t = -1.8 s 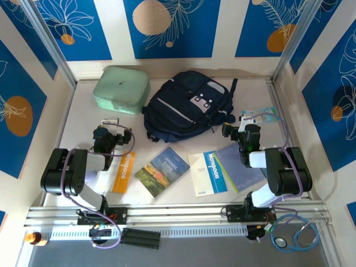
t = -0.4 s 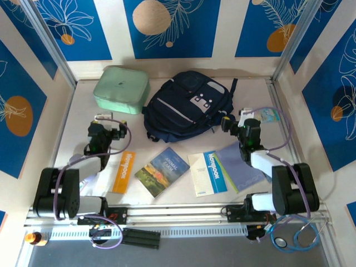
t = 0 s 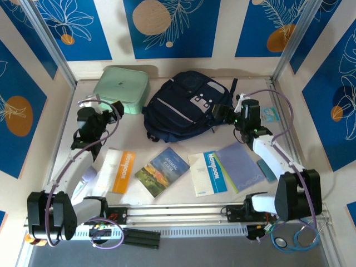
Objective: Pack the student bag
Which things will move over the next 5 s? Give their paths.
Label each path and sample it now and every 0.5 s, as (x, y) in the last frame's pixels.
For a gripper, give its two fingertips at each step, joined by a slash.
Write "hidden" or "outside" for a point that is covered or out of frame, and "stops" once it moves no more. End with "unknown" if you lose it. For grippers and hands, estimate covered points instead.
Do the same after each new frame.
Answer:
navy blue backpack: (188, 107) (188, 107) (188, 106) (186, 107) (184, 108) (182, 109) stops
robot's left gripper: (99, 108)/(117, 103) (146, 131)/(159, 123) (158, 131)/(171, 124) (156, 122)/(169, 115) (151, 127)/(170, 124) (182, 138)/(196, 140) (187, 127)/(195, 127) (188, 125)/(193, 125) (189, 123)/(194, 124) (190, 123)/(190, 123) (174, 127)/(174, 127)
robot's right gripper: (218, 108)/(235, 112) (215, 112)/(225, 120) (218, 117)/(221, 120) (217, 128)/(217, 128) (204, 123)/(205, 123) (202, 115)/(202, 115) (201, 114)/(201, 114) stops

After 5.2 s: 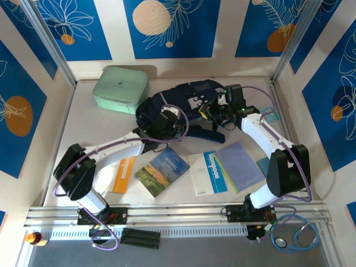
navy blue backpack: (181, 109) (180, 109) (179, 108) (179, 108) (179, 108) (181, 107) (187, 107) (194, 108) (195, 108) (198, 108) (197, 106)
robot's left gripper: (179, 129)/(181, 129) (187, 126)/(192, 127) (185, 119)/(189, 119) (187, 119)/(187, 119) (165, 131)/(165, 131) (156, 138)/(157, 138) (176, 135)/(176, 135) (193, 136)/(193, 136) (193, 138)/(193, 138) (170, 136)/(170, 136) (167, 132)/(167, 132)
robot's right gripper: (200, 112)/(200, 112) (199, 111)/(199, 111) (198, 109)/(198, 110) (198, 110)/(198, 110) (200, 112)/(200, 113) (204, 115)/(205, 116) (214, 114)/(223, 123) (207, 120)/(213, 132) (201, 127)/(204, 133) (205, 129)/(206, 131) (207, 119)/(208, 120)

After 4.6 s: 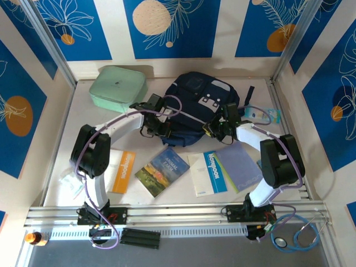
navy blue backpack: (199, 108) (197, 106) (196, 103) (196, 105) (196, 106) (194, 107) (192, 109) (193, 113) stops
robot's left gripper: (167, 135)/(167, 135) (166, 130)/(166, 130) (171, 138)/(171, 138) (176, 137)/(183, 137) (179, 136)/(186, 136) (182, 138)/(183, 138) (180, 140)/(180, 140) (200, 144)/(200, 144) (203, 147)/(203, 147) (199, 149)/(199, 149) (189, 148)/(189, 148)
robot's right gripper: (206, 129)/(207, 130) (207, 116)/(207, 117) (214, 113)/(215, 114) (215, 118)/(216, 119) (215, 118)/(216, 119) (215, 118)/(216, 119) (214, 121)/(215, 122) (226, 119)/(234, 130) (213, 133)/(220, 144) (216, 140)/(217, 141) (215, 140)/(216, 141)

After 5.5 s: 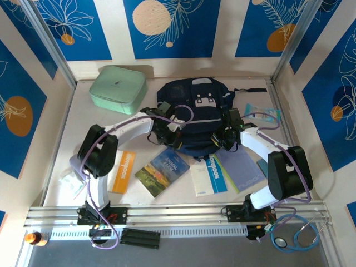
purple notebook with green spine: (239, 167) (239, 167) (241, 168) (244, 169) (249, 171) stops
robot's left gripper: (178, 147)/(178, 148) (170, 142)/(170, 142) (169, 139)/(169, 139) (183, 144)/(183, 144) (188, 147)/(188, 147) (175, 144)/(175, 144) (173, 141)/(174, 142) (170, 140)/(170, 141) (165, 132)/(165, 132) (161, 124)/(165, 126) (144, 127)/(157, 129)
robot's right gripper: (216, 140)/(217, 141) (216, 138)/(217, 139) (217, 134)/(220, 136) (209, 133)/(218, 144) (206, 140)/(212, 150) (211, 145)/(212, 146) (210, 144)/(210, 144) (211, 144)/(211, 144) (212, 144)/(212, 145) (208, 143)/(208, 143) (191, 132)/(196, 136)

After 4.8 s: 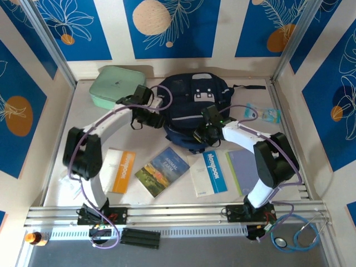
Animal Farm paperback book: (162, 172) (162, 172) (161, 171) (159, 167) (160, 165) (163, 164) (164, 163) (161, 157) (153, 142) (162, 119) (171, 96)
robot's left gripper: (151, 121)/(160, 124) (140, 149)/(155, 148) (144, 160)/(156, 158) (145, 161)/(154, 160) (145, 163)/(154, 161) (147, 163)/(155, 160) (153, 160)/(157, 157) (154, 160)/(155, 159) (140, 138)/(141, 137) (149, 110)/(150, 110) (161, 100)/(161, 99)
robot's right gripper: (198, 137)/(198, 137) (186, 133)/(196, 136) (173, 166)/(181, 165) (165, 155)/(172, 153) (166, 147)/(173, 146) (167, 155)/(173, 154) (169, 153)/(175, 153) (169, 153)/(175, 152) (168, 137)/(179, 136) (184, 115)/(195, 124) (181, 110)/(185, 120)

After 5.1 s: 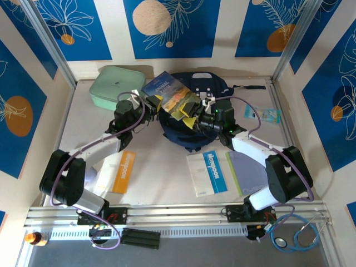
navy blue backpack: (192, 109) (192, 109) (192, 109) (192, 109) (190, 110) (187, 111) (187, 110) (186, 110) (187, 112) (188, 115) (190, 116)
Animal Farm paperback book: (171, 96) (172, 98) (195, 102) (222, 118) (220, 120) (233, 117) (236, 117) (238, 117) (247, 117) (240, 118) (216, 116)
robot's left gripper: (162, 99)/(162, 99) (163, 103)/(163, 102) (162, 113)/(169, 108) (175, 115)/(184, 113) (177, 131)/(186, 130) (183, 126)/(194, 132) (187, 128)/(194, 134) (190, 128)/(190, 129) (190, 121)/(190, 121) (190, 113)/(190, 113) (192, 106)/(193, 106)
robot's right gripper: (181, 109)/(184, 118) (181, 108)/(182, 110) (201, 111)/(202, 112) (224, 125)/(225, 127) (225, 127)/(226, 128) (235, 124)/(236, 125) (241, 124)/(242, 125) (240, 125)/(241, 126) (247, 125)/(248, 126) (247, 129)/(248, 130) (220, 125)/(221, 127)

